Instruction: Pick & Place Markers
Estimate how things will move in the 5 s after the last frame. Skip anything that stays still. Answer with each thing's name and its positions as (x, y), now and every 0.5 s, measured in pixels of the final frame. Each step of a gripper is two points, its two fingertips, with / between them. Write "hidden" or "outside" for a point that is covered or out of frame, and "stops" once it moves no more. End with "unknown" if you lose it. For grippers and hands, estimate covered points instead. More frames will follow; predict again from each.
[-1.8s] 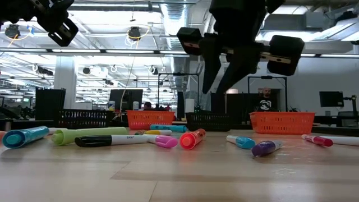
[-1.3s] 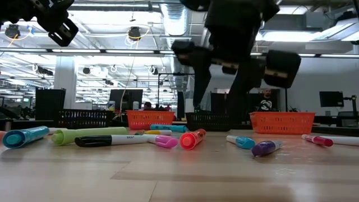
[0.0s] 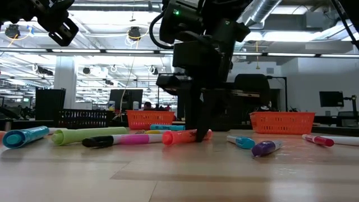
orange highlighter: (187, 136) (189, 114) (170, 45) (187, 7) hidden (171, 22) (152, 60) (151, 81) (150, 93) (149, 105) (149, 106)
black-capped white marker: (108, 140) (116, 141) stops
robot's left gripper: (72, 2)/outside (72, 0)/outside outside outside outside outside stops
robot's right gripper: (198, 139)/(195, 138) (198, 114)/(195, 114) (178, 49)/(176, 49) outside/(182, 2) outside (158, 34)/(157, 35) (153, 61)/(153, 62) (152, 89)/(152, 90) (148, 101)/(148, 102) (150, 107)/(151, 107) (150, 107)/(151, 107)

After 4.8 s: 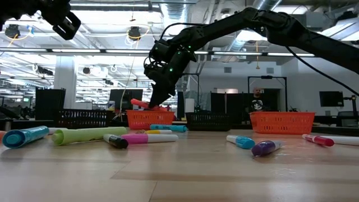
robot's left gripper: outside outside outside outside (94, 16)/outside (95, 19)/outside (96, 20)/(84, 2) (101, 24)/(92, 7) (103, 26)/(95, 9) (103, 29)/(95, 12) (104, 29)/(96, 13)
robot's right gripper: (150, 107)/(151, 107) (149, 106)/(151, 107) (155, 58)/(156, 63) (192, 16)/(189, 26) (201, 26)/(199, 32) (193, 28)/(193, 33) (175, 56)/(175, 60) (172, 80)/(173, 82) (165, 98)/(168, 99) (170, 108)/(173, 109) (171, 120)/(174, 120)

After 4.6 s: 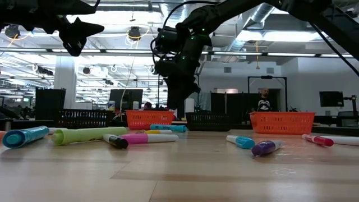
teal highlighter: (169, 128) (171, 128) (183, 128) (184, 128) (185, 128) (185, 128) (186, 128) (186, 128) (188, 128) stops
robot's right gripper: (170, 108)/(173, 109) (172, 122)/(175, 123) (174, 124)/(177, 125) (179, 120)/(181, 121) (180, 113)/(180, 113) (185, 126)/(185, 125) (187, 117)/(186, 117) (184, 119)/(183, 118) (183, 119)/(182, 119) (190, 131)/(189, 130) (189, 131)/(189, 131)

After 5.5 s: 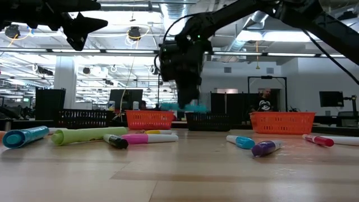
teal highlighter: (183, 108) (167, 51) (162, 48) (152, 83) (161, 88) (157, 84) (150, 70) (143, 47) (140, 37) (140, 38) (139, 40)
robot's left gripper: (108, 23)/(100, 8) (108, 23)/(101, 8) (108, 23)/(101, 8) (108, 23)/(101, 8) (109, 26)/(104, 12) (110, 25)/(105, 11) (121, 41)/(123, 33) (124, 38)/(127, 28) (133, 39)/(137, 28) (138, 38)/(142, 27) (140, 31)/(141, 28)
robot's right gripper: (182, 107)/(182, 108) (166, 46)/(165, 49) (161, 41)/(160, 44) (149, 83)/(150, 84) (158, 88)/(159, 89) (153, 82)/(154, 82) (149, 76)/(150, 76) (142, 40)/(142, 41) (136, 33)/(136, 34) stops

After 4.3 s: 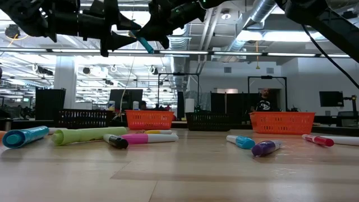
teal highlighter: (141, 37) (140, 39) (139, 41) (140, 53) (142, 72) (144, 91) (145, 94) (145, 94) (145, 94) (149, 100) hidden
robot's left gripper: (137, 40)/(141, 29) (139, 33)/(141, 28) (139, 33)/(140, 31) (146, 45)/(148, 43) (155, 70)/(156, 69) (154, 88)/(155, 87) (154, 90)/(156, 89) (154, 90)/(155, 90) (153, 91)/(154, 91) (157, 106)/(157, 107) (156, 107)/(156, 108)
robot's right gripper: (137, 34)/(137, 35) (135, 31)/(135, 33) (145, 40)/(145, 45) (174, 53)/(174, 58) (184, 52)/(183, 57) (185, 57)/(186, 60) (187, 48)/(188, 51) (185, 59)/(187, 61) (203, 49)/(206, 51) (210, 40)/(212, 43) (210, 40)/(212, 43)

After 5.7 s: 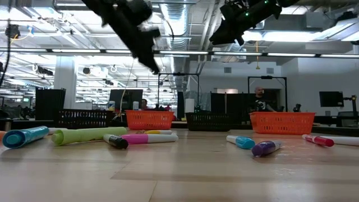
robot's left gripper: (158, 72)/(159, 72) (165, 35)/(166, 29) (165, 53)/(170, 44) (158, 63)/(167, 51) (116, 69)/(130, 57) (95, 87)/(112, 76) (91, 113)/(108, 106) (70, 126)/(85, 120) (78, 134)/(93, 129) (68, 150)/(78, 149) (69, 150)/(75, 149)

